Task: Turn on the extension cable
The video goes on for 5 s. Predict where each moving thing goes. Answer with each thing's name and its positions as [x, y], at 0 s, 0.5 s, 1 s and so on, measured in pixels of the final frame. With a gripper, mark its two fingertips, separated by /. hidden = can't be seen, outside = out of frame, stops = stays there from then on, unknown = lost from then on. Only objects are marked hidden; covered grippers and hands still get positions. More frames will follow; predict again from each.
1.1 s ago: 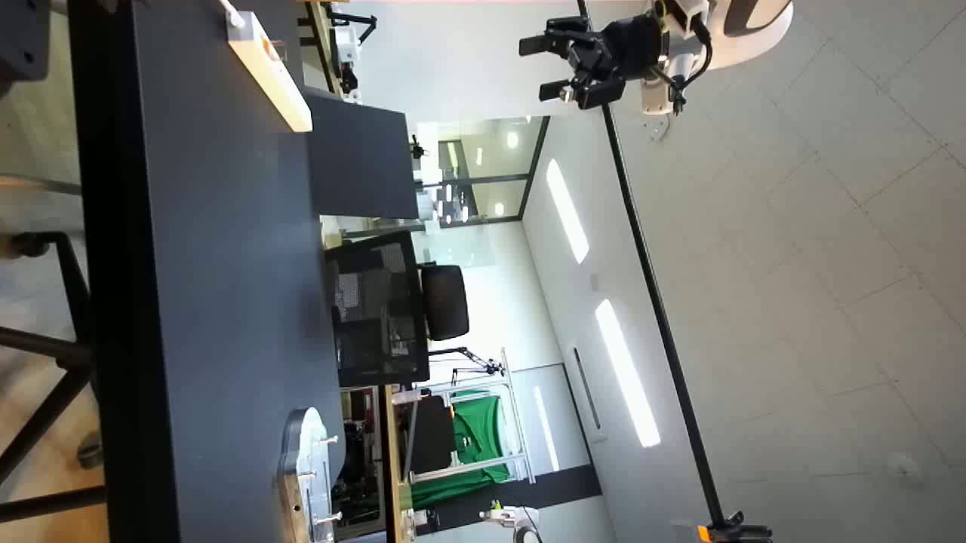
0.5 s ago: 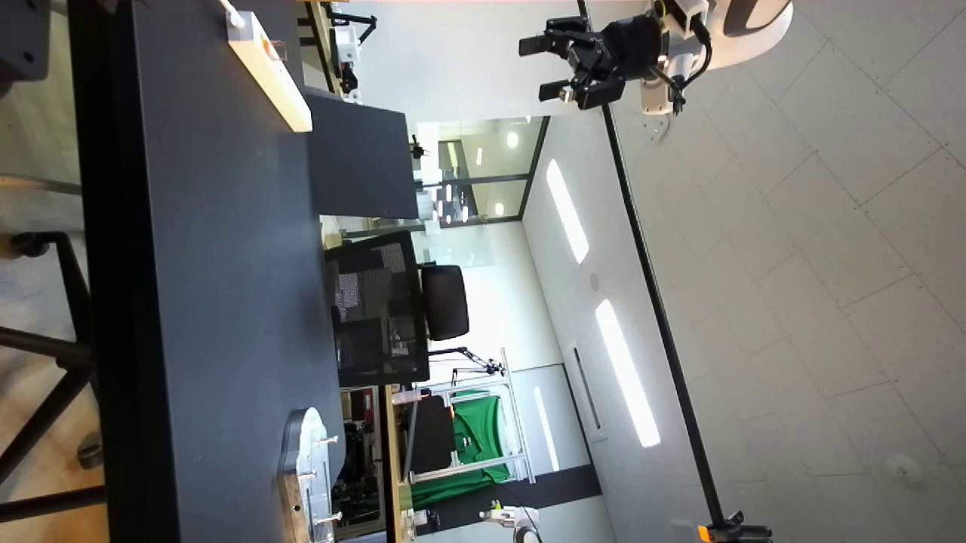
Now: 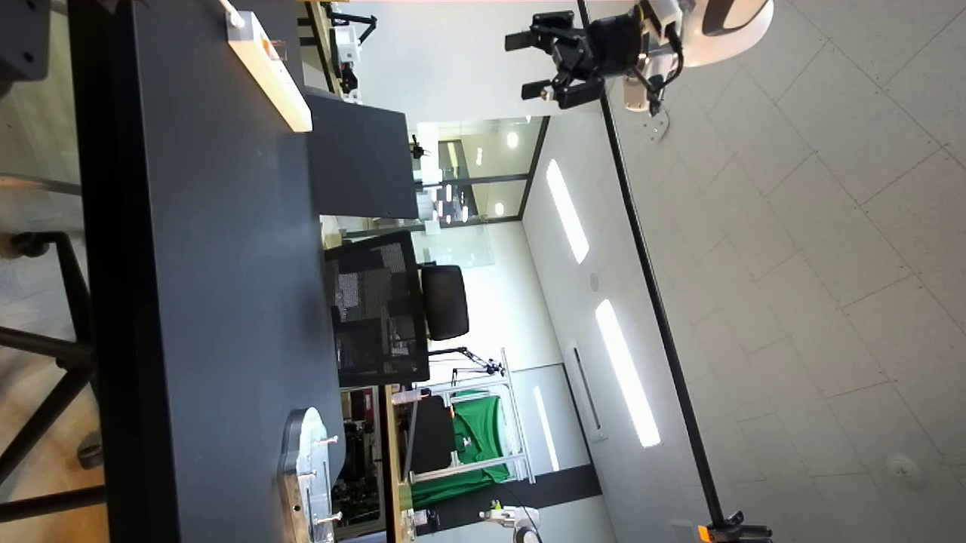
black two-finger gripper: [504, 42]/[522, 92] [433, 27]/[444, 56] [361, 13]/[365, 20] [356, 12]/[358, 16] [354, 24]/[355, 29] [332, 39]/[332, 44] [293, 38]/[293, 43] [275, 37]/[275, 41] [268, 38]/[268, 43] [266, 40]/[267, 44] [278, 41]/[278, 45]

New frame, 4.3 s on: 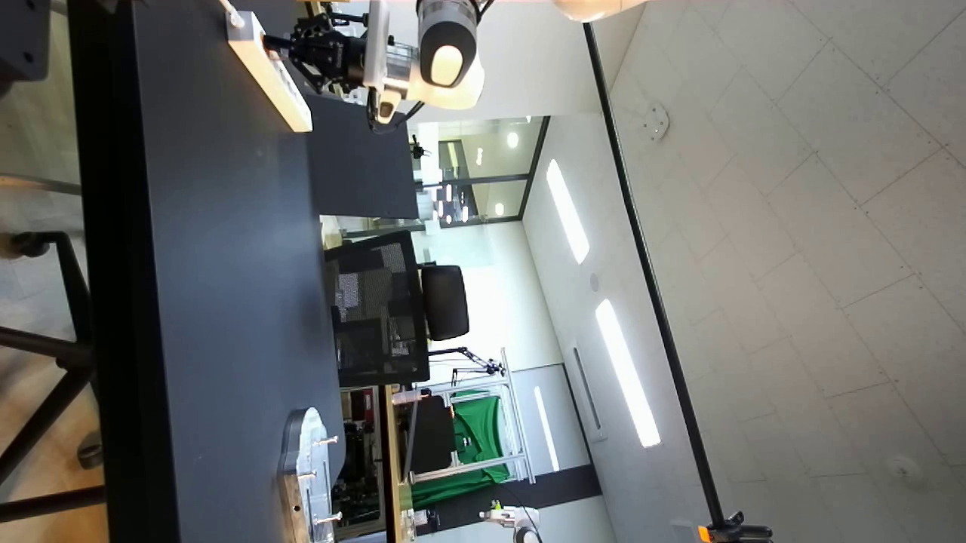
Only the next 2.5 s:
black two-finger gripper: [263, 39]/[263, 44] [274, 40]/[274, 45] [285, 41]/[286, 46] [301, 42]/[303, 47] [383, 39]/[384, 43] [403, 24]/[409, 53]

